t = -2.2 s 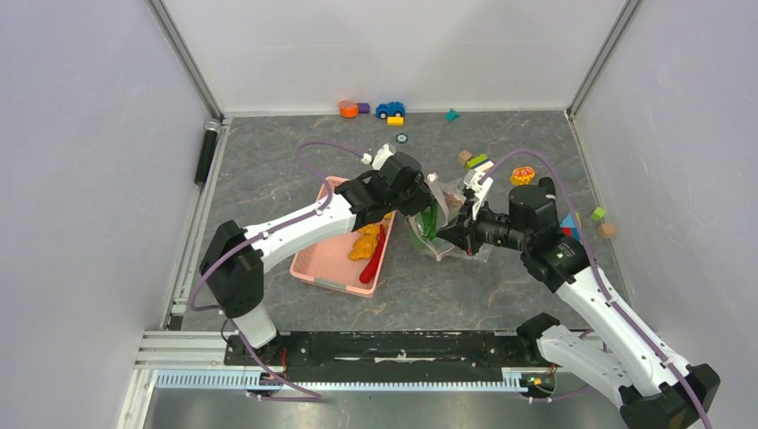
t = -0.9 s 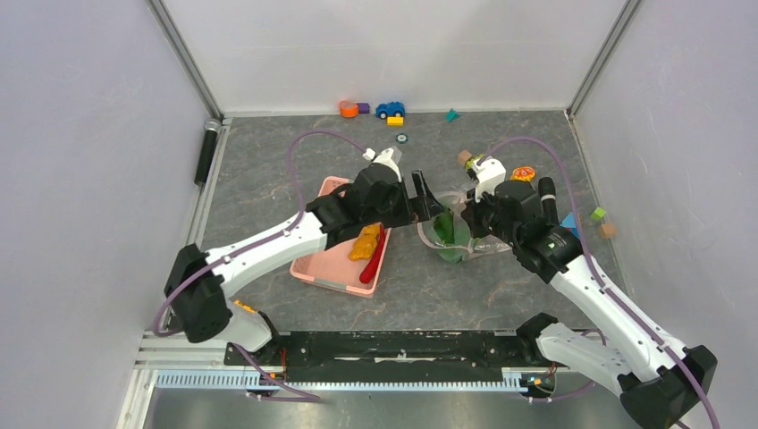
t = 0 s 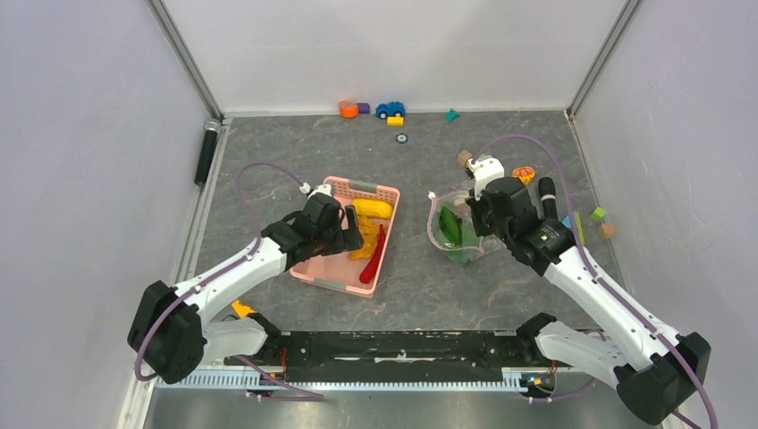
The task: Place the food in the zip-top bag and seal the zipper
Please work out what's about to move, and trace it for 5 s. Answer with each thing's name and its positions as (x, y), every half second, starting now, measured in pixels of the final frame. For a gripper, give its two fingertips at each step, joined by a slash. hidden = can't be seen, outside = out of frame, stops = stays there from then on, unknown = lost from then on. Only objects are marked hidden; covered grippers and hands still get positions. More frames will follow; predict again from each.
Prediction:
green cucumber: (450, 226) (450, 226) (450, 226) (450, 226) (450, 226) (450, 226) (450, 226) (449, 225) (447, 225) (440, 231) (431, 232)
red chili pepper: (374, 255) (374, 255) (375, 256) (368, 254) (361, 254) (358, 253) (356, 247) (360, 238) (398, 253) (421, 243) (422, 233)
lumpy orange food piece: (365, 242) (365, 242) (365, 239) hidden hidden hidden hidden (352, 229) hidden (349, 229) (349, 229)
leafy green and white vegetable: (464, 243) (464, 243) (464, 243) (464, 243) (464, 243) (464, 243) (464, 243) (464, 243) (462, 243) (455, 245) (449, 245)
robot's left gripper: (331, 246)/(361, 241) (339, 256)/(369, 251) (348, 260)/(378, 258) (345, 256)/(374, 257) (349, 257)/(362, 257) (351, 255)/(359, 255) (349, 247)/(356, 247) (354, 240)/(361, 239) (396, 256)/(402, 257) (421, 242)/(428, 242) (418, 231)/(425, 229)
robot's right gripper: (475, 212)/(475, 212) (474, 213)/(474, 213) (473, 213)/(473, 213) (473, 213)/(473, 213) (474, 212)/(474, 212) (474, 212)/(474, 212) (474, 212)/(474, 212) (472, 212)/(472, 212) (465, 213)/(465, 213) (446, 223)/(446, 223) (430, 235)/(430, 235)

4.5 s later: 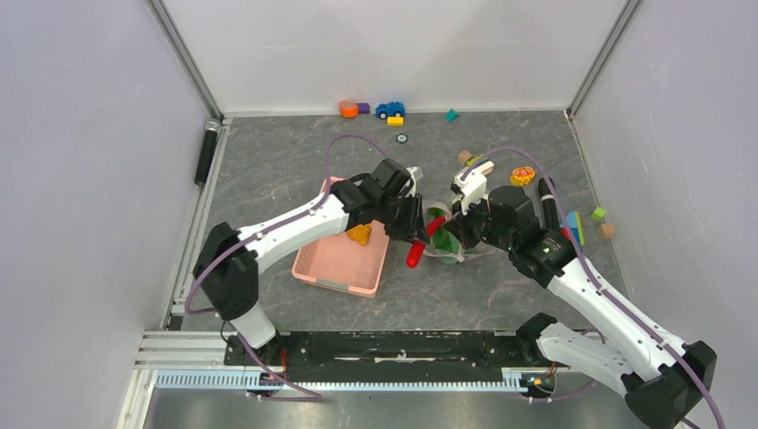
clear zip-top bag: (457, 231) (453, 232) (449, 231) (451, 232) (450, 235) (451, 235) (452, 234) (454, 229) (456, 221) (456, 211) (469, 208)
green cucumber: (439, 231) (431, 232) (421, 232) (425, 230) (430, 226) (432, 225) (434, 226) (436, 220) (438, 207) (437, 194) (451, 195)
red chili pepper: (423, 242) (422, 232) (420, 223) (425, 235) (432, 238) (433, 237) (437, 237) (443, 227) (449, 218) (454, 209) (470, 210)
leafy green and white vegetable: (455, 245) (448, 245) (443, 244) (444, 245) (448, 249) (449, 249) (450, 249) (452, 245) (453, 237) (454, 225) (471, 228)
robot's left gripper: (422, 243)/(428, 243) (418, 230)/(425, 228) (418, 220)/(424, 217) (413, 224)/(438, 214) (378, 217)/(410, 215) (394, 226)/(423, 229) (408, 215)/(421, 217) (419, 206)/(419, 206) (412, 184)/(412, 184) (418, 174)/(418, 174) (436, 170)/(436, 170)
robot's right gripper: (445, 225)/(445, 225) (428, 236)/(428, 236) (421, 240)/(421, 240) (425, 236)/(425, 236) (439, 228)/(439, 228) (440, 226)/(440, 226) (444, 227)/(444, 227) (445, 223)/(445, 223) (478, 211)/(480, 210) (502, 203)/(509, 202) (510, 194)/(510, 194)

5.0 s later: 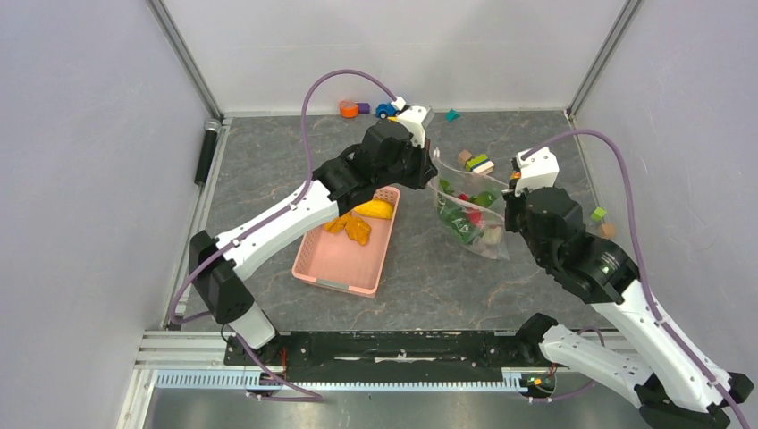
clear zip-top bag: (469, 207) (468, 225) (464, 233) (459, 230) stops
green cucumber: (451, 194) (450, 207) (445, 220) (441, 219) stops
red chili pepper: (470, 210) (464, 218) (455, 218) (448, 220) (446, 223) stops
leafy green and white vegetable: (471, 228) (468, 240) (466, 245) stops
robot's left gripper: (436, 170)/(436, 170) (436, 183)/(437, 183) (406, 195)/(436, 203) (370, 192)/(404, 195) (325, 215)/(356, 206) (335, 219)/(366, 219) (343, 216)/(372, 222) (340, 226)/(370, 231) (335, 220)/(363, 221) (335, 225)/(354, 225) (343, 227)/(349, 226)
robot's right gripper: (510, 194)/(510, 194) (489, 197)/(489, 197) (472, 200)/(472, 200) (467, 204)/(467, 204) stops

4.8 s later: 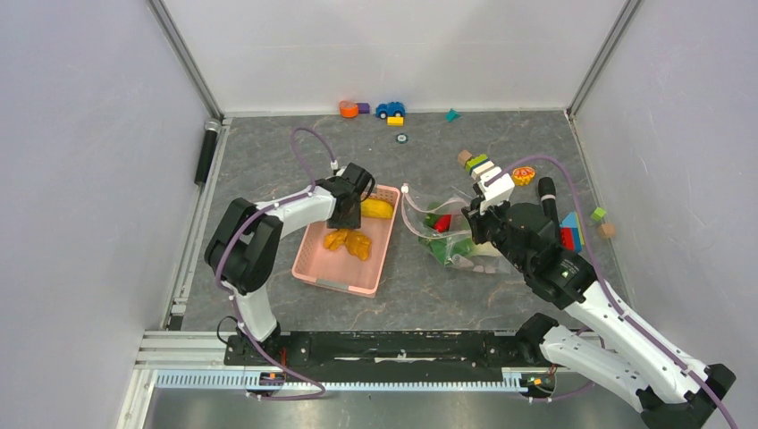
lumpy orange food piece: (347, 242) (352, 231) (365, 225) (408, 254) (429, 242) (430, 218) (428, 210) (432, 224) (437, 235) stops
robot's left gripper: (340, 226)/(352, 226) (344, 225)/(348, 225) (361, 195)/(365, 196) (426, 234)/(427, 237) (445, 217)/(446, 220) (433, 186)/(436, 188) (420, 181)/(424, 181) (429, 199)/(439, 202) (411, 197)/(444, 208) (352, 187)/(386, 185) (338, 202)/(369, 211)
robot's right gripper: (464, 207)/(464, 207) (465, 207)/(465, 207) (462, 209)/(462, 209) (449, 216)/(449, 216) (443, 220)/(443, 220) (441, 223)/(441, 223) (440, 221)/(440, 221) (450, 209)/(451, 209) (454, 204)/(455, 204) (468, 201)/(469, 201) (464, 202)/(465, 202)

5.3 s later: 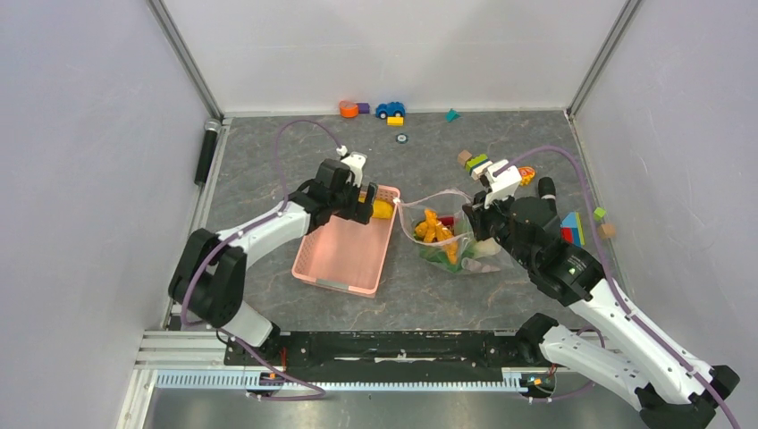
clear zip-top bag: (450, 233) (451, 233) (451, 233) (451, 233) (451, 233) (451, 233) (461, 222) (467, 213) (465, 210) (461, 221) (457, 227)
red chili pepper: (445, 222) (446, 222) (446, 222) (447, 222) (447, 222) (447, 222) hidden hidden (457, 197) (451, 204) (448, 210)
lumpy orange food piece: (437, 233) (437, 234) (438, 234) (438, 235) (438, 235) (438, 234) (449, 219) (457, 210) (458, 213) (460, 228) (456, 234)
yellow corn cob: (372, 209) (371, 210) (369, 212) (368, 215) (368, 214) (368, 212) (376, 203) (393, 208) (429, 242) stops
leafy green and white vegetable: (459, 252) (460, 252) (460, 252) (461, 252) (461, 252) (461, 252) (466, 242) (471, 235) (476, 237) (470, 243) (465, 248)
robot's left gripper: (344, 202)/(372, 212) (355, 193)/(381, 205) (358, 200)/(383, 213) (356, 216)/(373, 223) (357, 219)/(373, 225) (361, 217)/(369, 220) (362, 198)/(371, 201) (384, 212)/(391, 216) (425, 248)/(428, 255) (430, 246)/(436, 251) (423, 249)/(432, 251)
robot's right gripper: (465, 204)/(465, 204) (466, 205)/(467, 204) (466, 204)/(467, 204) (467, 204)/(468, 204) (467, 204)/(468, 204) (467, 204)/(468, 204) (477, 198)/(477, 198) (515, 172)/(515, 172) (485, 178)/(485, 178) (459, 198)/(459, 198) (456, 211)/(456, 211)

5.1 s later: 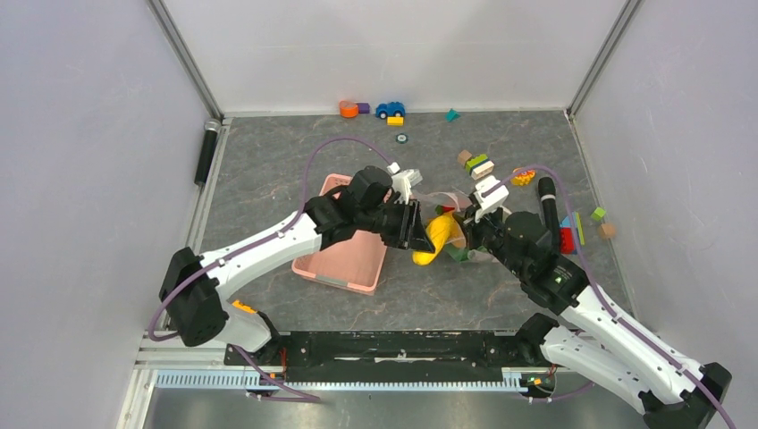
clear zip-top bag: (456, 228) (452, 233) (451, 232) (451, 233) (446, 237) (440, 243) (434, 248) (434, 248) (434, 247) (434, 244) (434, 240)
red chili pepper: (448, 211) hidden hidden (439, 215) (432, 221) (417, 236) (403, 251) stops
lumpy orange food piece: (455, 235) (447, 242) (442, 242) (438, 238) (436, 239) (431, 249) (425, 258) (425, 259) (426, 258) (428, 254) (428, 250)
yellow corn cob: (432, 239) (432, 225) (440, 220) (448, 226) (444, 228) (433, 234) (422, 240) (420, 240) (420, 240) (419, 237) (417, 234)
leafy green and white vegetable: (464, 249) (459, 253) (455, 252) (455, 253) (452, 257) (444, 266) (436, 274) (435, 274) (435, 274) (434, 270) (433, 267)
robot's left gripper: (424, 248)/(433, 250) (427, 231)/(436, 230) (435, 225)/(444, 221) (417, 228)/(442, 229) (365, 251)/(391, 260) (376, 252)/(396, 271) (378, 239)/(396, 267) (371, 221)/(390, 249) (391, 227)/(398, 250) (397, 244)/(397, 244) (397, 238)/(397, 238)
robot's right gripper: (453, 212)/(453, 212) (440, 225)/(440, 225) (437, 228)/(438, 228) (446, 222)/(447, 221) (454, 220)/(454, 220) (457, 210)/(457, 210) (451, 214)/(451, 214) (449, 215)/(449, 215) (448, 215)/(448, 215) (459, 204)/(462, 202) (445, 207)/(476, 179)

